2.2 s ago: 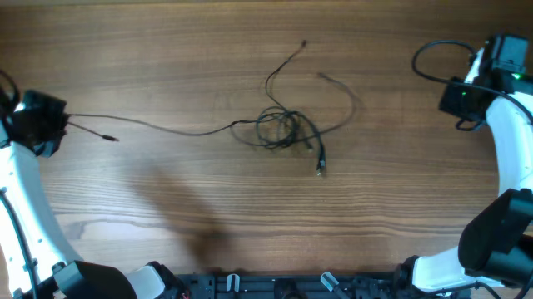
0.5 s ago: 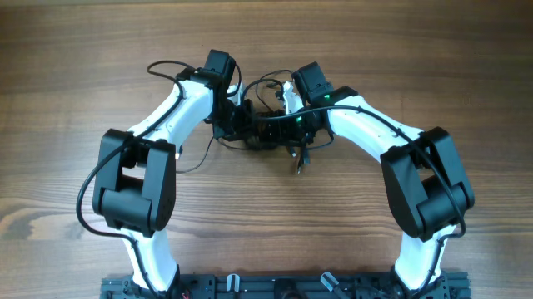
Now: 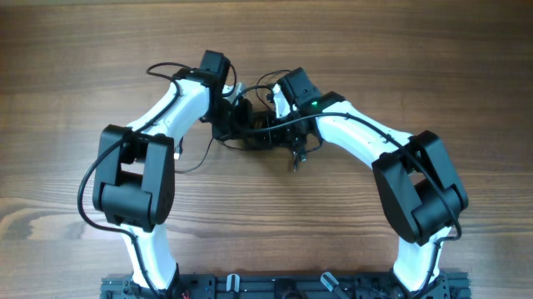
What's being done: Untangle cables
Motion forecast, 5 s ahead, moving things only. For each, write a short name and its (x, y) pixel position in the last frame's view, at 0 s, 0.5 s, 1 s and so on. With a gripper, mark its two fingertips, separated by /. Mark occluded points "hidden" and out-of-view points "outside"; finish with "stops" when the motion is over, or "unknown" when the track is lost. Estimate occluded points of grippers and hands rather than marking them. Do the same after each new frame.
tangled black cables: (258, 131) (250, 116) (271, 131) (291, 145) stops
robot's left gripper: (256, 135)/(256, 135) (190, 92)/(190, 92) (53, 102)/(53, 102) (25, 129)/(25, 129) (123, 103)/(124, 103) (202, 122)/(235, 104) (270, 129)/(303, 132) (293, 138)/(293, 138) (208, 85)/(225, 81) (289, 108)/(308, 120) (302, 124)/(314, 133)
robot's right gripper: (259, 142)/(267, 142) (327, 96)/(327, 96) (435, 91)/(435, 91) (503, 115)/(503, 115) (407, 98)/(407, 98) (320, 110)/(338, 115) (319, 132)/(337, 138) (326, 143)/(331, 145) (332, 138)/(333, 138) (327, 136)/(327, 136) (327, 139)/(327, 139)

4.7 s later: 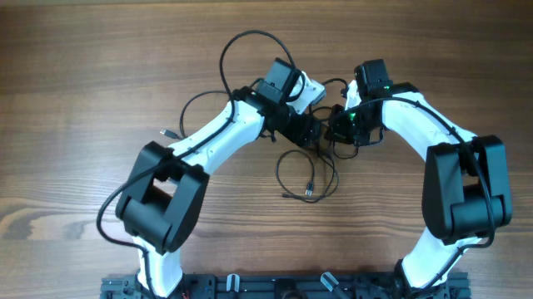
tangled black cables: (295, 146) (295, 146) (295, 146) (295, 146) (295, 146) (295, 146) (291, 144) (286, 142) (288, 142) (287, 141) (279, 135)
robot's left gripper: (298, 119)/(320, 136) (301, 120)/(314, 130) (286, 116)/(305, 123) (289, 134)/(302, 139) (282, 133)/(303, 136) (301, 138)/(312, 148) (293, 139)/(293, 139) (255, 73)/(255, 73) (237, 100)/(245, 99) (208, 115)/(233, 104) (216, 116)/(243, 105)
robot's right gripper: (326, 137)/(327, 137) (326, 139)/(327, 139) (321, 137)/(330, 141) (320, 137)/(330, 141) (320, 137)/(330, 141) (320, 136)/(330, 140) (325, 138)/(325, 138) (314, 138)/(335, 146) (297, 113)/(320, 116) (275, 103)/(285, 109) (271, 97)/(273, 98)

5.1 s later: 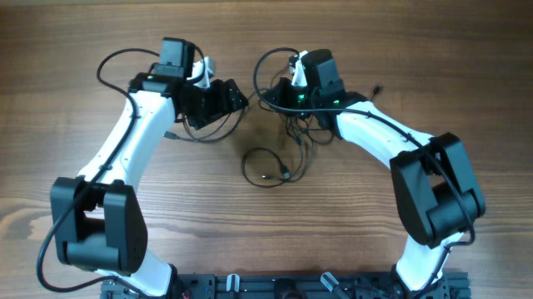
tangled black cables: (277, 133) (260, 130) (255, 131) (242, 135) (230, 138) stops
robot's left gripper: (222, 115)/(248, 102) (235, 101)/(251, 85) (257, 102)/(257, 102) (210, 111)/(210, 111) (209, 115)/(232, 95) (175, 129)/(211, 117) (154, 118)/(184, 104) (172, 126)/(194, 113) (188, 135)/(198, 129) (204, 132)/(217, 126) (204, 140)/(212, 136)
robot's right gripper: (261, 97)/(261, 98) (250, 96)/(250, 96) (249, 102)/(250, 102) (283, 87)/(283, 87) (275, 126)/(288, 118) (249, 149)/(263, 141) (227, 149)/(242, 142) (222, 149)/(237, 158) (229, 148)/(232, 149) (230, 146)/(234, 148) (227, 149)/(231, 152)

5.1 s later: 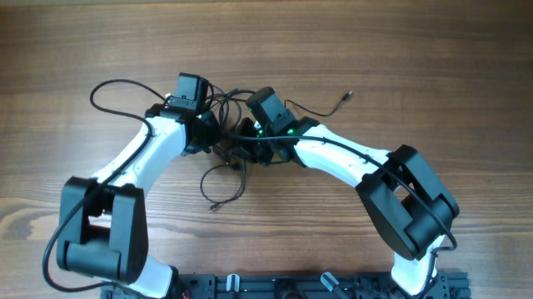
tangled black cables: (228, 135) (226, 133) (222, 130) (220, 134) (229, 129) (235, 124) (239, 124) (234, 125) stops
robot's left gripper: (204, 141)/(212, 137) (208, 141)/(208, 141) (207, 116)/(207, 116) (187, 127)/(187, 127) (214, 107)/(214, 107) (228, 89)/(228, 89) (229, 93)/(229, 93) (213, 106)/(223, 97) (196, 120)/(212, 109) (208, 122)/(215, 118) (217, 121)/(220, 120)
robot's right gripper: (227, 148)/(232, 151) (230, 149)/(235, 153) (226, 160)/(226, 160) (240, 161)/(240, 161) (227, 143)/(243, 135) (234, 123)/(250, 116) (257, 102)/(268, 108) (256, 107)/(265, 108) (236, 96)/(251, 94) (226, 111)/(240, 108) (220, 109)/(232, 107)

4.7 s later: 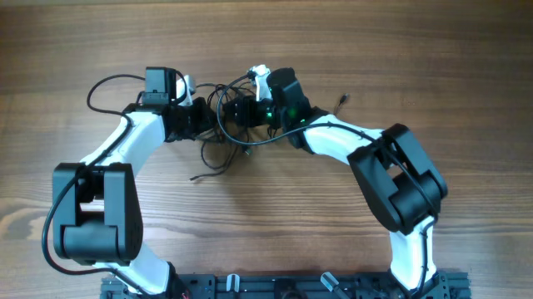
tangled black cables: (231, 125) (231, 125) (231, 125) (238, 120) (245, 115) (255, 108) (266, 107) (284, 111) (295, 123) (290, 135) (288, 139)
robot's left gripper: (213, 121)/(217, 119) (217, 122)/(220, 121) (213, 125)/(224, 119) (213, 116)/(221, 108) (213, 123)/(213, 123) (206, 125)/(206, 125) (191, 132)/(191, 132) (185, 134)/(186, 134) (155, 146)/(155, 146) (154, 146)/(156, 144) (168, 102)/(195, 84)
robot's right gripper: (223, 108)/(237, 106) (221, 108)/(232, 106) (229, 120)/(229, 120) (238, 106)/(238, 106) (256, 59)/(256, 59) (346, 7)/(347, 7) outside outside outside (476, 57)/(477, 57) (421, 47)/(421, 47)

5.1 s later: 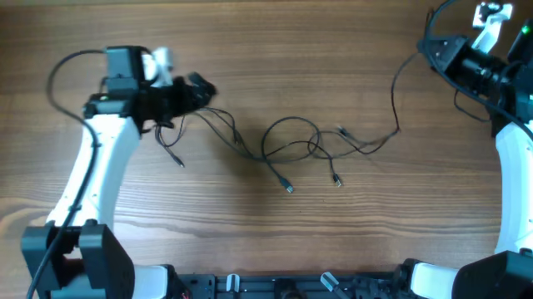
tangled black cables: (287, 140) (283, 140) (283, 140) (282, 132) (281, 125) (277, 118) (273, 118) (277, 128) stops
robot's left gripper: (193, 103)/(222, 92) (320, 128)/(343, 158) (361, 134)/(388, 161) (366, 135)/(366, 135) (306, 79)/(306, 79) (230, 74)/(230, 74) (278, 60)/(278, 60) (296, 83)/(296, 83) (298, 92)/(298, 92) (312, 95)/(313, 95) (315, 74)/(315, 74)
robot's right gripper: (417, 37)/(417, 37) (406, 38)/(406, 38) (402, 38)/(402, 39) (406, 51)/(406, 51) (452, 77)/(452, 77) (497, 100)/(498, 100) (422, 83)/(422, 83) (391, 83)/(391, 83) (333, 6)/(333, 6) (324, 8)/(324, 8) (272, 61)/(272, 61)

